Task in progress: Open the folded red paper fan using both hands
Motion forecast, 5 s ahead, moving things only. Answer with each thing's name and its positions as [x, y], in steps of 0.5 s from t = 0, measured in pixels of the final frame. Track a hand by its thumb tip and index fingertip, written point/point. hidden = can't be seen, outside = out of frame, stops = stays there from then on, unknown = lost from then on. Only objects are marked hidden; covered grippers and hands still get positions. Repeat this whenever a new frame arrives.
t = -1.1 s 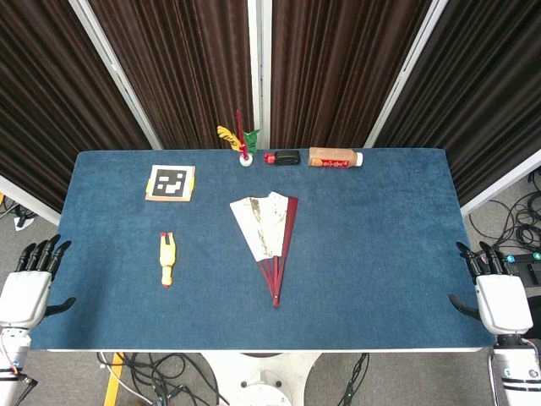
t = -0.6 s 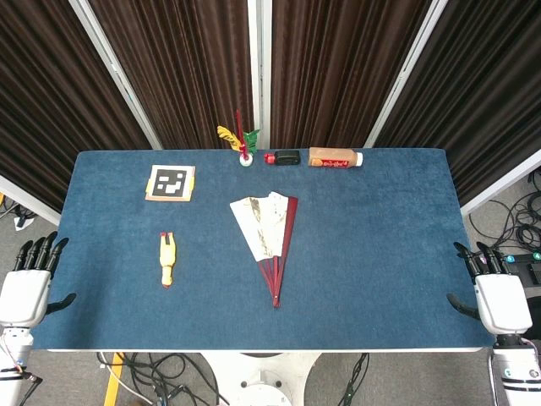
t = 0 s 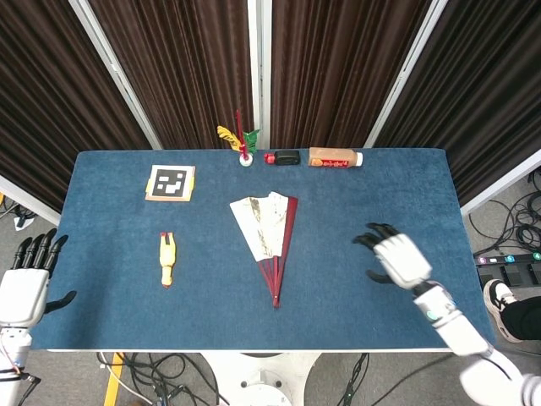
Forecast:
red and white paper folding fan: [267, 234] [267, 234] [267, 234] [263, 233] [271, 228] [295, 220] [289, 226] [265, 229] [252, 232] [252, 231] [251, 227]
left robot hand: [75, 293]/[67, 236] [74, 294]/[63, 239] [77, 295]/[66, 239] [80, 292]/[67, 235] [99, 277]/[84, 219] [137, 254]/[120, 194] [196, 244]/[185, 188] [238, 248]/[237, 201] [248, 246]/[250, 218] [243, 243]/[245, 226] [234, 237]/[229, 224]
right robot hand: [367, 272]/[353, 241] [309, 266]/[290, 241] [288, 261]/[275, 243] [278, 256]/[267, 244] [276, 248]/[264, 238] [281, 235]/[270, 226] [278, 234]/[271, 224] [263, 238]/[256, 226] [254, 239]/[248, 227] [255, 238]/[250, 226] [256, 234]/[251, 224]

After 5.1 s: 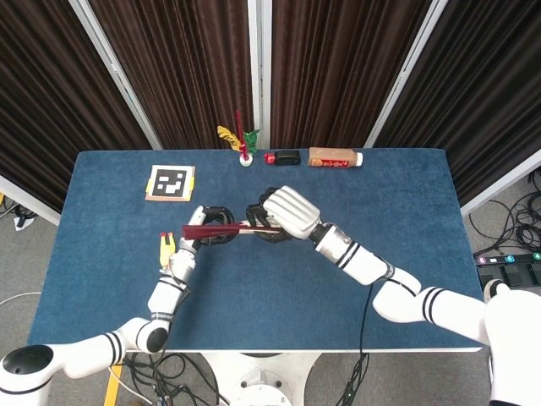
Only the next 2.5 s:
red and white paper folding fan: [251, 227] [252, 218] [268, 212] [277, 215] [285, 226] [295, 232]
left robot hand: [232, 236]/[227, 224] [201, 232]/[196, 223] [181, 229]/[180, 219] [181, 233]/[185, 220] [191, 245]/[203, 210] [197, 255]/[210, 207]
right robot hand: [256, 233]/[251, 223] [281, 231]/[273, 220] [296, 234]/[286, 222] [310, 237]/[299, 225] [325, 250]/[309, 233] [348, 267]/[325, 230]

